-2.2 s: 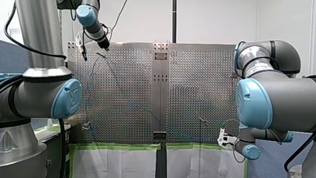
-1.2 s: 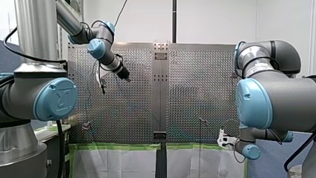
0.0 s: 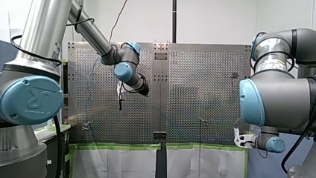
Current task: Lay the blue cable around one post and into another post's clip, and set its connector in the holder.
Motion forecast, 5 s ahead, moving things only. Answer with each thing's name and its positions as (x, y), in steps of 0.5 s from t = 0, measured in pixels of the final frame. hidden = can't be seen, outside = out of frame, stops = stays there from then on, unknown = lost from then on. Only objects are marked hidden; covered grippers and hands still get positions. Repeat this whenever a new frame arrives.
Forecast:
robot's left gripper: (147, 91) (155, 100) (158, 110) (163, 113) (163, 118) (166, 122) (166, 129) (167, 134) (172, 131) (171, 136) (172, 133)
robot's right gripper: (237, 139) (230, 135) (230, 129) (226, 127) (224, 125) (223, 124) stops

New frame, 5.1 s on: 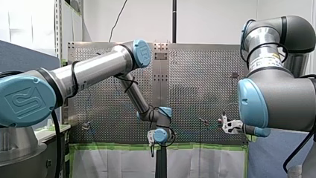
robot's left gripper: (171, 133) (170, 131) (169, 129) (171, 128) (170, 128) (169, 126) (169, 125) (169, 124) (170, 124) (171, 124) (174, 129)

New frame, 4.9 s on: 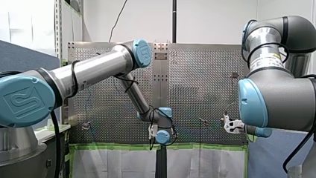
robot's left gripper: (172, 128) (185, 127) (190, 124) (188, 124) (185, 123) (182, 123) (181, 123) stops
robot's right gripper: (224, 123) (225, 122) (228, 120) stops

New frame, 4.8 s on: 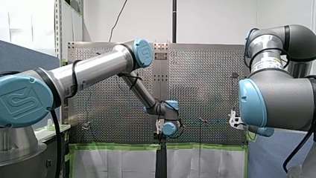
robot's left gripper: (179, 122) (179, 123) (180, 124) (181, 124) (184, 126) (185, 124) (196, 123) (196, 122) (194, 122) (193, 122) (191, 123)

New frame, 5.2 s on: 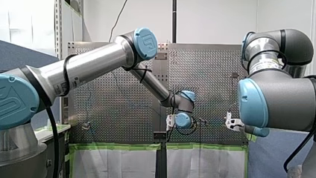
robot's left gripper: (191, 123) (190, 123) (184, 114) (180, 103) (178, 93) (174, 83) (167, 74) (159, 85) (148, 96) (140, 105) (131, 113)

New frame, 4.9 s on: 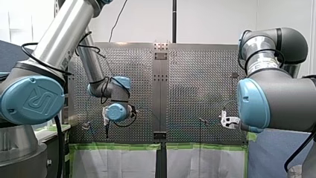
blue cable with connector: (137, 108) (137, 107) (138, 104) (138, 100) (139, 96) (140, 93) (141, 90) (142, 87) stops
robot's left gripper: (132, 111) (126, 119) (119, 128) (114, 132) stops
robot's right gripper: (221, 120) (219, 114) (216, 102) (212, 94) (216, 88) (222, 78) (227, 70) (234, 68) (235, 72) (236, 73) (236, 75)

